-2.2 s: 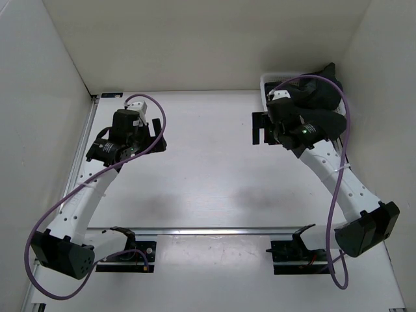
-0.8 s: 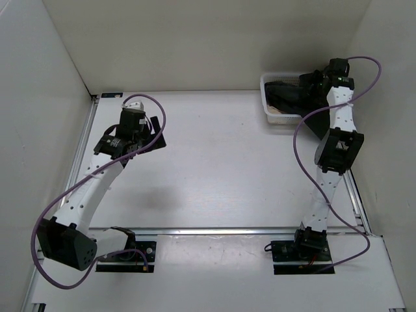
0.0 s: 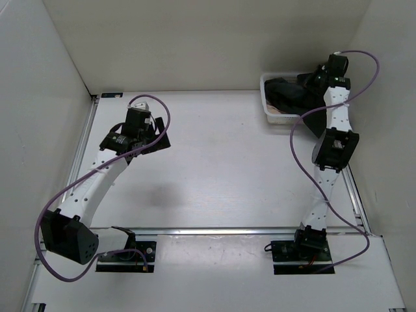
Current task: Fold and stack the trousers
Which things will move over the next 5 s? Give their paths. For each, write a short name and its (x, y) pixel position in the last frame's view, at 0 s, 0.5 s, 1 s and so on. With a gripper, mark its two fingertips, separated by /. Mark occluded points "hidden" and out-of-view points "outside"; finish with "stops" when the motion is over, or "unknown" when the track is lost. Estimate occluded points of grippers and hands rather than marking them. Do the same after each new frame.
black trousers: (311, 101) (292, 79) (256, 137) (239, 172) (239, 172) (226, 165) (170, 135) (190, 137) (237, 154) stops
robot's left gripper: (147, 149)/(168, 143) (142, 117)/(164, 109) (114, 116)/(135, 104) (162, 148)/(180, 140) (174, 144)/(185, 138) (165, 124)/(165, 124) (82, 45)/(82, 45) (215, 106)/(215, 106) (237, 110)/(254, 106) (197, 160)/(217, 156) (204, 175)/(213, 174)
robot's right gripper: (303, 85)/(303, 85) (296, 16)/(296, 16) (237, 126)/(256, 128) (245, 151)/(264, 151) (232, 195)/(250, 191) (238, 193)/(238, 193) (211, 107)/(211, 107) (260, 154)/(278, 157) (285, 152)/(306, 160) (266, 149)/(285, 157) (266, 149)/(266, 149)

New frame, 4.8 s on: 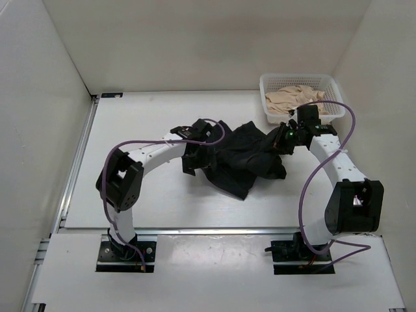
black trousers: (238, 155) (235, 150) (195, 78) (233, 156) (234, 162) (234, 162) (233, 158) (219, 120) (218, 152) (232, 133) (234, 162)
robot's left gripper: (196, 175)/(214, 172) (201, 160)/(201, 160) (136, 48)/(136, 48) (191, 106)/(207, 100) (154, 134)/(161, 131) (165, 170)/(178, 164) (174, 156)/(174, 156) (124, 80)/(124, 80) (130, 152)/(130, 152) (145, 83)/(145, 83) (161, 143)/(161, 143)
robot's right gripper: (266, 150)/(266, 150) (267, 141)/(267, 141) (254, 80)/(254, 80) (289, 172)/(289, 172) (300, 170)/(300, 170) (297, 169)/(297, 169) (298, 168)/(298, 168) (299, 115)/(299, 115) (297, 171)/(297, 171) (306, 133)/(306, 133) (304, 169)/(304, 169)

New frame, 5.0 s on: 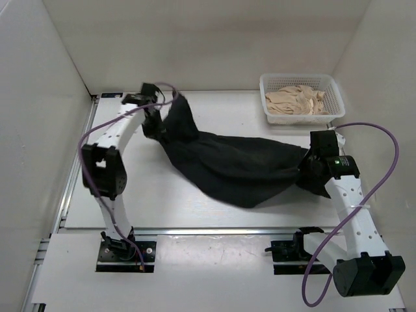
black trousers: (234, 162) (232, 159) (218, 136) (233, 156) (224, 144) (224, 170) (224, 170) (224, 170) (224, 170) (222, 170) (218, 165)
robot's left gripper: (159, 139)/(159, 139) (159, 128)/(159, 128) (130, 115)/(130, 115) (127, 137)/(127, 137) (107, 130)/(108, 130) (108, 129)/(114, 124) (151, 126)/(166, 118) (154, 140)/(165, 131) (162, 134)/(172, 130) (147, 121)/(147, 121) (100, 123)/(112, 115)
robot's right gripper: (304, 169)/(304, 169) (306, 164)/(306, 164) (308, 158)/(308, 158) (302, 166)/(302, 166) (294, 158)/(299, 162) (302, 156)/(302, 156) (284, 182)/(284, 182) (282, 175)/(284, 177) stops

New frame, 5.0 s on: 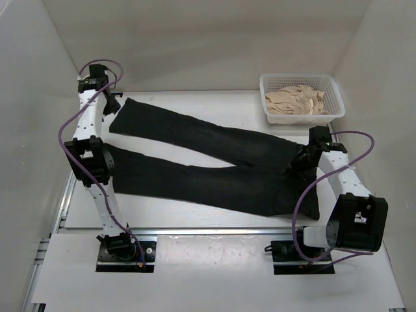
black trousers: (218, 165) (218, 165) (218, 162) (218, 159) (218, 159) (219, 156) (221, 153) (221, 152) stops
robot's left gripper: (104, 120)/(114, 113) (144, 132)/(151, 128) (145, 133)/(153, 128) (140, 134)/(140, 134) (122, 189)/(132, 177) (134, 156)/(142, 148) (130, 139)/(143, 127) (106, 152)/(119, 136) (113, 169)/(121, 158) (116, 160)/(116, 160) (116, 158)/(116, 158)
robot's right gripper: (286, 173)/(288, 175) (291, 155)/(293, 156) (297, 150)/(299, 152) (300, 145)/(300, 145) (290, 184)/(292, 186) (290, 189)/(303, 204) (288, 199)/(293, 208) (294, 202)/(294, 202) (296, 188)/(304, 201) (295, 191)/(303, 205) (296, 189)/(301, 200)

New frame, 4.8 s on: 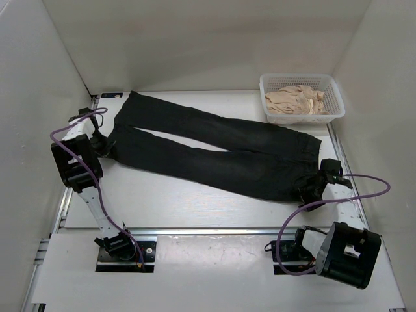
black trousers: (221, 150) (220, 148) (219, 138) (227, 149) (231, 149) (231, 146) (229, 143) (228, 141) stops
robot's left gripper: (116, 159)/(116, 159) (116, 158)/(116, 158) (115, 146)/(115, 146) (102, 154)/(102, 154) (109, 115)/(109, 115) (129, 112)/(129, 112) (134, 94)/(142, 84) (124, 89)/(125, 87) (131, 119)/(141, 111) (139, 112)/(140, 111) (134, 121)/(142, 115)
robot's right gripper: (294, 193)/(300, 205) (297, 189)/(301, 199) (313, 173)/(313, 173) (320, 186)/(320, 186) (319, 181)/(319, 181) (320, 163)/(320, 163) (318, 149)/(327, 159) (322, 150)/(337, 168) (308, 162)/(322, 180) (302, 168)/(314, 186) (299, 170)/(308, 186)

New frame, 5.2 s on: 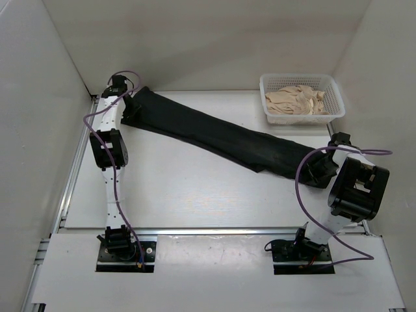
black trousers: (227, 140) (226, 140) (226, 141) (227, 142) (226, 142) (220, 142) (221, 155) stops
robot's left gripper: (137, 117)/(139, 115) (132, 117)/(132, 117) (121, 130)/(130, 122) (111, 141)/(124, 129) (126, 134)/(126, 134) (114, 133)/(114, 133) (105, 151)/(105, 151) (112, 150)/(121, 143) (116, 139)/(116, 139) (100, 151)/(113, 139) (98, 151)/(111, 139)
robot's right gripper: (301, 173)/(306, 182) (307, 173)/(307, 173) (310, 173)/(311, 173) (312, 166)/(319, 178) (308, 175)/(308, 175) (317, 160)/(317, 160) (312, 180)/(312, 181) (312, 180)/(312, 180) (311, 180)/(312, 181) (311, 180)/(312, 181) (311, 176)/(316, 184)

